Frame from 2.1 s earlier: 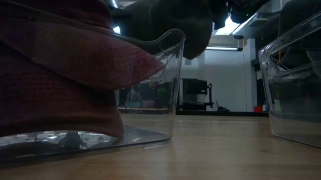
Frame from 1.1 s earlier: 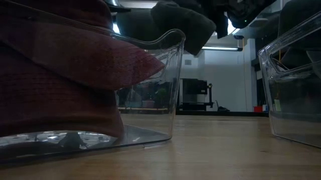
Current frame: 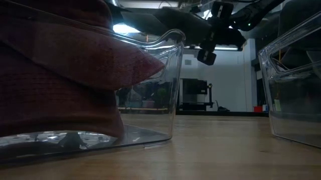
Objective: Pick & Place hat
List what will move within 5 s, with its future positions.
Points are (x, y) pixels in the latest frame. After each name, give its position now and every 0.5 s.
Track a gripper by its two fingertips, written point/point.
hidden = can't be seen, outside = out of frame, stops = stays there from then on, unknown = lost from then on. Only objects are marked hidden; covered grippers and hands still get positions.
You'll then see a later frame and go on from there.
dark green cap: (171, 25) (171, 18) (172, 20) (173, 20) (173, 19) (173, 12) (173, 8) (172, 7) (172, 7) (176, 2) hidden
left gripper: (133, 12)/(132, 15) (134, 7)/(133, 10) (136, 8)/(135, 11) (137, 9)/(136, 12) (137, 9)/(136, 12) (137, 5)/(136, 9) (136, 2)/(134, 6) (135, 1)/(134, 4) (135, 1)/(134, 4) (129, 1)/(135, 8) (120, 0)/(135, 4)
right gripper: (185, 10)/(178, 36) (183, 5)/(178, 29) (182, 3)/(180, 26) (181, 3)/(180, 20) (179, 6)/(178, 14) (178, 3)/(178, 7) (179, 0)/(179, 3) (178, 0)/(178, 3) (178, 0)/(178, 2) (183, 0)/(183, 0) outside

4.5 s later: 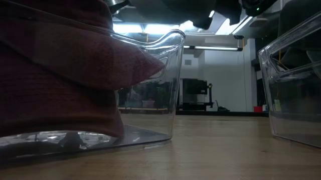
dark green cap: (176, 2) hidden hidden hidden hidden hidden hidden (302, 1) (302, 1) (303, 2) (303, 8)
dark green cap: (305, 33) (305, 33) (305, 33) (305, 33) (305, 33) (304, 35) (303, 39) (302, 43) (301, 44) (301, 44) (301, 48)
left gripper: (129, 1)/(135, 8) (120, 0)/(135, 4) (121, 0)/(136, 6) (118, 0)/(132, 4) (114, 0)/(127, 1) stops

